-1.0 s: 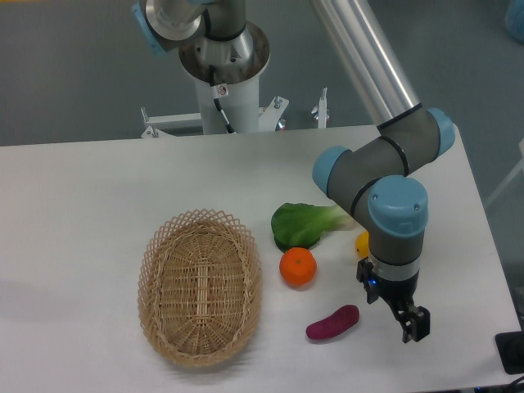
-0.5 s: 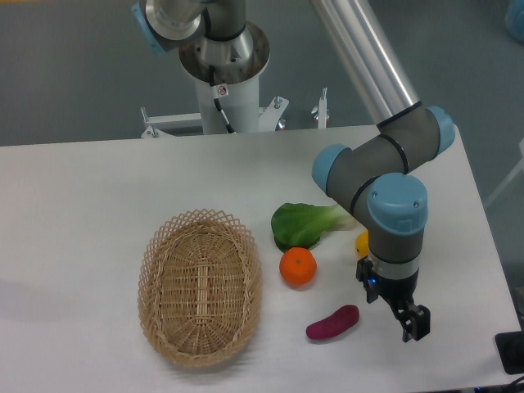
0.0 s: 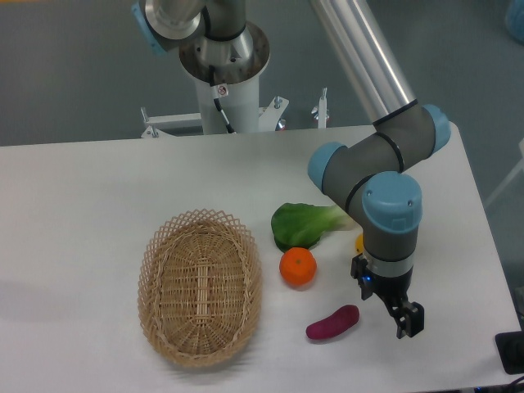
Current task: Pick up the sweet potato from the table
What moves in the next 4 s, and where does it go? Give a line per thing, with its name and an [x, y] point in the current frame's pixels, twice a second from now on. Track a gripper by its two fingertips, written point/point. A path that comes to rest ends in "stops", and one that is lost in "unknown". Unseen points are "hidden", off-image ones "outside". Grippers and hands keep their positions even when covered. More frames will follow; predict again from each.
purple sweet potato: [333, 323] [333, 323] [332, 324] [331, 324] [340, 323] [370, 318] [364, 325] [347, 337] [337, 343]
gripper: [403, 332]/[370, 296] [383, 336]/[349, 303] [357, 322]/[327, 290] [352, 322]/[336, 306] [351, 317]/[345, 311] [394, 309]/[386, 303] [383, 318]/[374, 312] [359, 340]/[351, 333] [357, 342]/[349, 335]

